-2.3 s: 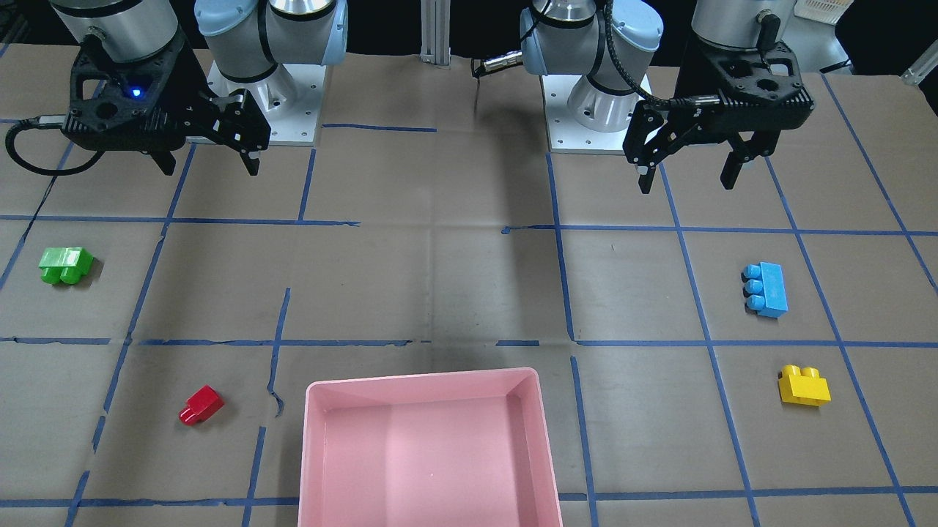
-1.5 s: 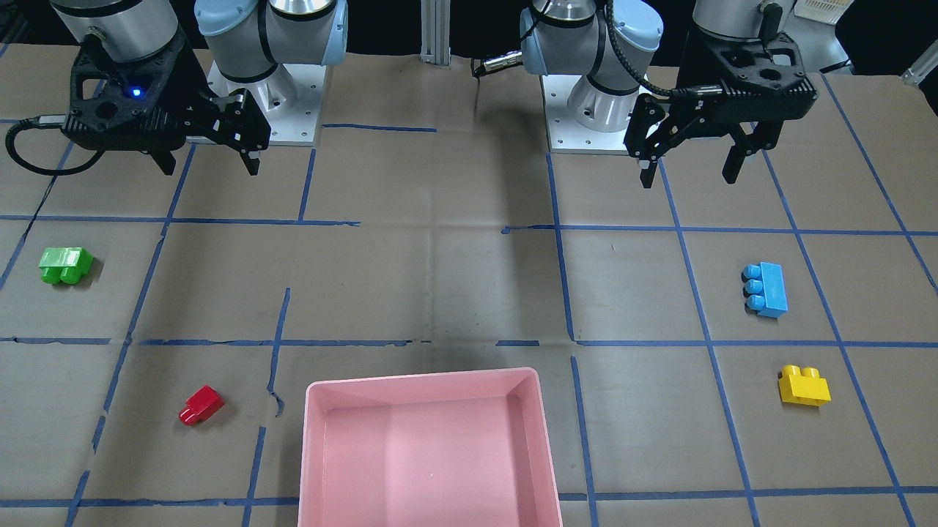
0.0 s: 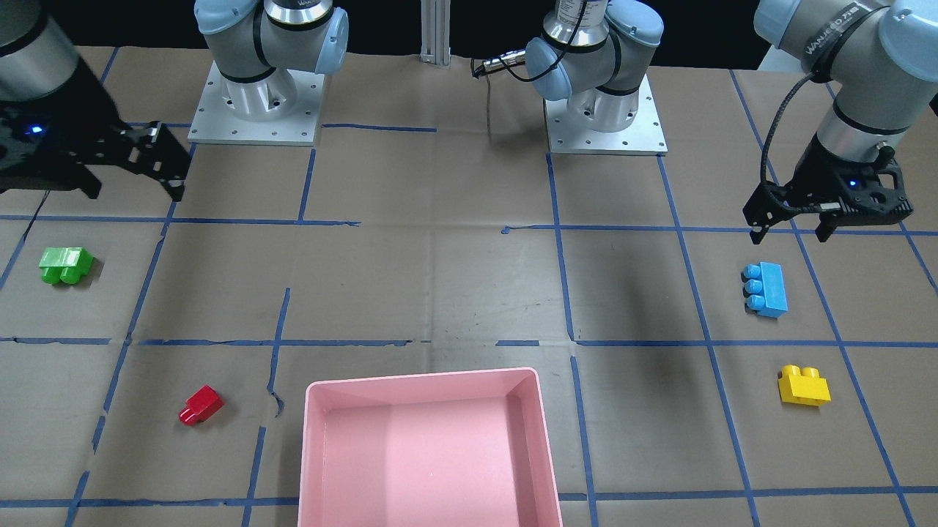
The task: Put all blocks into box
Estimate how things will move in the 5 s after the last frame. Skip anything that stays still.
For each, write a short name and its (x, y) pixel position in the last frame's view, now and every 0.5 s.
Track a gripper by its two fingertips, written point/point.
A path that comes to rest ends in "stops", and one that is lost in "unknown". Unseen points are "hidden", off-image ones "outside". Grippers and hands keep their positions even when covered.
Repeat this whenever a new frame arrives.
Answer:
blue block: (765, 288) (765, 288) (765, 288) (765, 288) (765, 288) (765, 288) (765, 288) (755, 291) (744, 293) (667, 343) (589, 392)
green block: (66, 265) (66, 265) (66, 265) (66, 265) (66, 265) (66, 265) (66, 265) (66, 265) (66, 265) (34, 269) (2, 274)
robot's left gripper: (816, 240)/(756, 242) (838, 275)/(784, 274) (830, 294)/(780, 289) (818, 310)/(771, 305) (799, 306)/(752, 296) (788, 303)/(743, 293) (775, 304)/(745, 297) (781, 303)/(751, 297) (758, 308)/(726, 307) (694, 342)/(662, 348) (589, 419)/(554, 432)
robot's right gripper: (179, 198)/(102, 194) (43, 187)/outside (7, 184)/outside (24, 233)/outside (46, 261)/outside (72, 266)/(18, 272) (77, 265)/(24, 269) (85, 263)/(33, 267) (90, 261)/(47, 265) (68, 263)/(29, 266) (4, 277)/outside

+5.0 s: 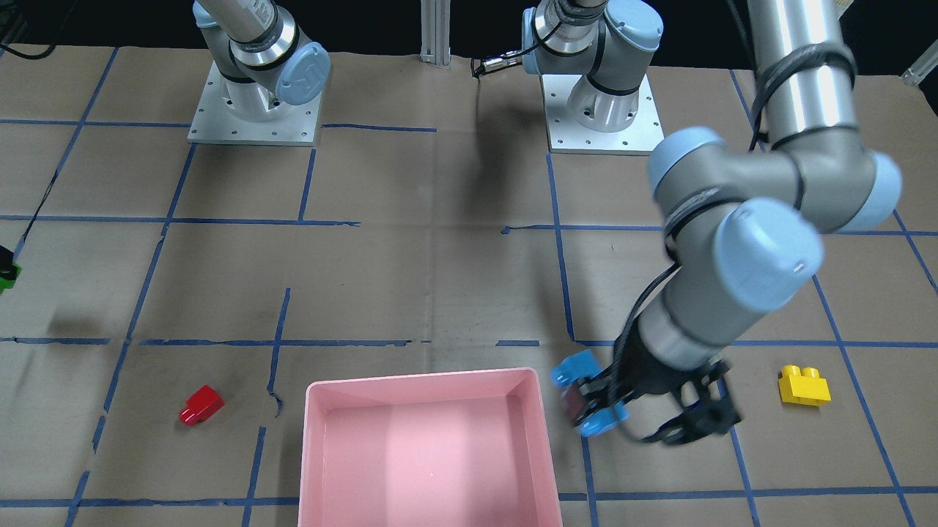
blue block: (589, 392) (491, 448) (480, 457) (469, 467) (462, 473) stops
green block: (2, 274) hidden hidden hidden (273, 414) (339, 421) (405, 427) stops
robot's left gripper: (589, 419)/(554, 432) (503, 457)/(459, 477) (514, 450)/(455, 474) (631, 425)/(571, 431) (745, 370)/(686, 359) (808, 357)/(754, 321) (837, 354)/(801, 305) (835, 377)/(815, 327) (832, 389)/(818, 340) (820, 393)/(808, 345) (819, 396)/(806, 347)
robot's right gripper: (4, 277)/outside (8, 298)/outside (91, 324)/(38, 323) (186, 365)/(131, 367) (342, 411)/(291, 414) (416, 426)/(369, 428) (415, 429)/(349, 431) (358, 423)/(286, 420) (235, 420)/(159, 417) (197, 420)/(128, 408) (204, 414)/(152, 380)

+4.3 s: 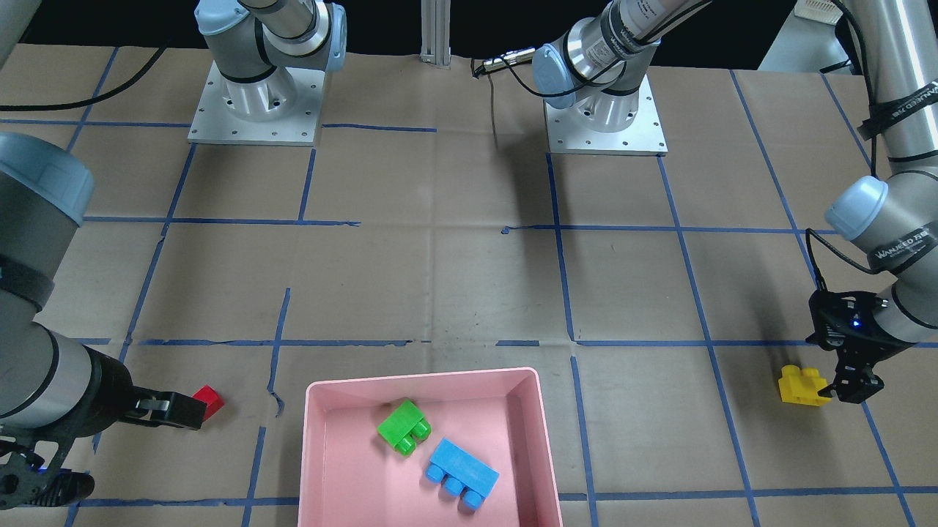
yellow block: (803, 385) (803, 385) (803, 385) (803, 384) (803, 383) (803, 382) (788, 389) (774, 397) (602, 448) (482, 487) (463, 504)
red block: (201, 405) (201, 405) (201, 405) (201, 405) (201, 405) (201, 405) (196, 405) (191, 405) (144, 405) (123, 407) (152, 411)
robot's left gripper: (822, 392)/(810, 343) (819, 395)/(807, 346) (818, 398)/(803, 349) (813, 403)/(798, 355) (808, 405)/(794, 357) (803, 398)/(793, 366) (801, 409)/(788, 376) (730, 428)/(706, 392) (599, 465)/(567, 428) (491, 498)/(458, 455) (500, 488)/(456, 432)
robot's right gripper: (198, 420)/(126, 412) (204, 416)/(146, 389) (195, 414)/(152, 373) (209, 420)/(175, 378) (222, 413)/(189, 372) (219, 407)/(198, 380) (213, 403)/(201, 388) (194, 413)/(181, 397) (157, 408)/(138, 396) (138, 390)/(113, 383) (145, 386)/(119, 380)

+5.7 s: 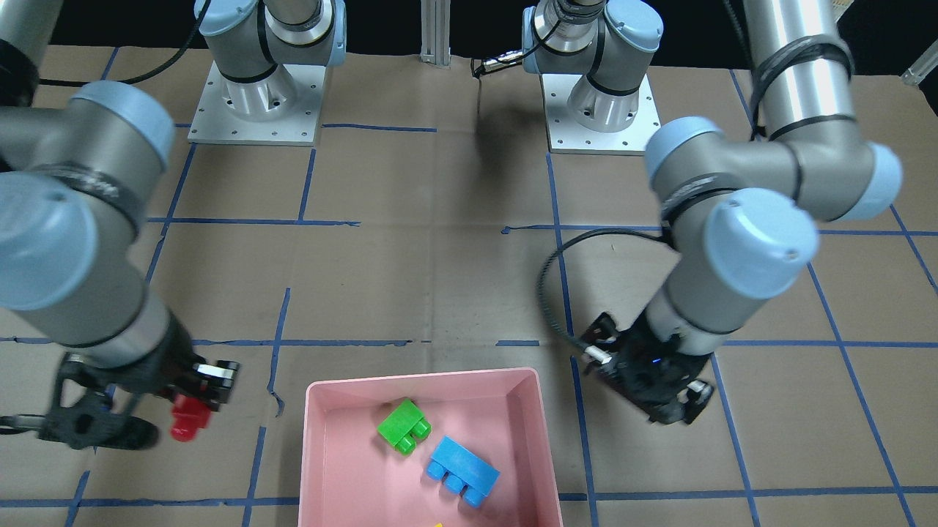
red block: (191, 416) (356, 455) (352, 455) (351, 454) (357, 452) (364, 450) (368, 448) stops
robot's left gripper: (674, 387)/(615, 348) (690, 273)/(628, 254) (655, 223)/(592, 205) (648, 220)/(585, 200) (651, 213)/(587, 193) (650, 206)/(587, 186) stops
robot's right gripper: (251, 410)/(219, 406) (376, 440)/(346, 437) (401, 452)/(351, 447) (413, 441)/(349, 435) (428, 433)/(365, 429) stops

